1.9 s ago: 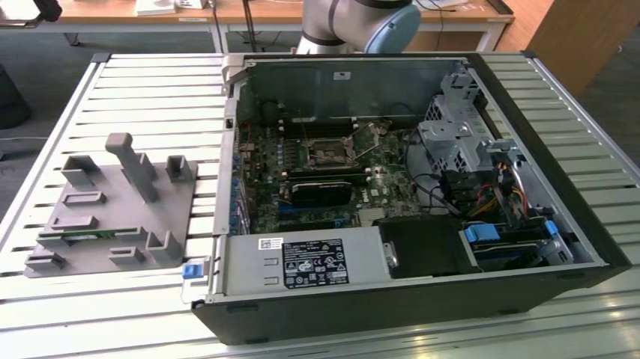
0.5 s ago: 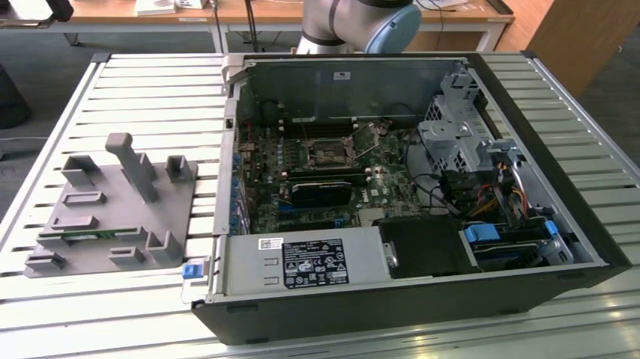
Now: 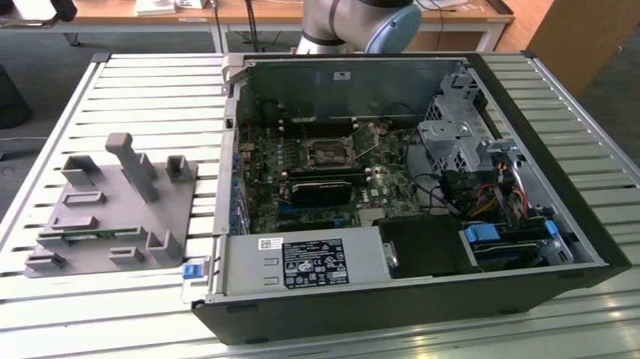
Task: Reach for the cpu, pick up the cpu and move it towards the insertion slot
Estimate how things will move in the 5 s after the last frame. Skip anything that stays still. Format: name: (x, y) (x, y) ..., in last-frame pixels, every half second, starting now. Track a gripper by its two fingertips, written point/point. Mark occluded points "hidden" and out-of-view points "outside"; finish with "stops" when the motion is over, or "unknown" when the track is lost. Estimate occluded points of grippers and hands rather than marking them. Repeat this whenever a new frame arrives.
silver square CPU: (35, 11) (41, 11) (47, 11) (54, 11) (61, 11) (66, 11) (70, 11) (74, 11) (80, 11) (87, 11) (97, 11)
robot gripper: (7, 15)/(66, 18) (12, 15)/(72, 18) (18, 15)/(78, 18) (25, 15)/(85, 18) (32, 15)/(91, 18) (38, 15)/(97, 18) (42, 15)/(101, 18) (46, 15)/(105, 18) (52, 15)/(110, 18) (59, 15)/(117, 18) (70, 15)/(127, 18)

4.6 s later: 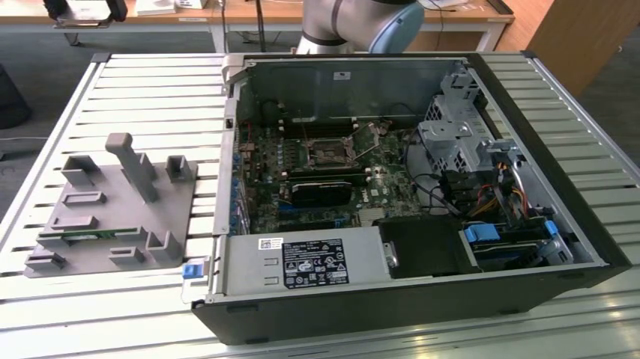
silver square CPU: (88, 11) (100, 11) (111, 11) (123, 11) (141, 10) (153, 10) (166, 9) (176, 9) (185, 8) (195, 8) (208, 7)
robot gripper: (60, 15)/(118, 18) (72, 15)/(129, 18) (84, 15)/(141, 17) (96, 15)/(152, 17) (114, 15)/(169, 17) (126, 15)/(181, 17) (140, 14)/(194, 16) (150, 14)/(204, 16) (160, 14)/(213, 15) (170, 14)/(223, 15) (182, 14)/(235, 15)

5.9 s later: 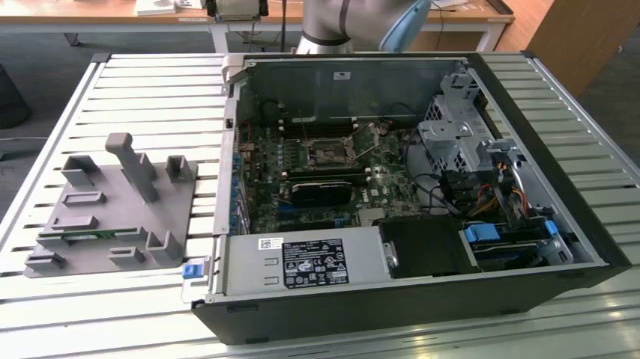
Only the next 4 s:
silver square CPU: (238, 7) (256, 10) (274, 13) (292, 15) (311, 18) (334, 22) (345, 24) (351, 25) (352, 26)
robot gripper: (213, 14)/(263, 14) (232, 16)/(281, 16) (251, 18)/(299, 18) (269, 20)/(316, 20) (289, 23)/(334, 23) (312, 26)/(356, 27) (325, 28)/(367, 28) (331, 29)/(372, 29) (332, 30)/(373, 30)

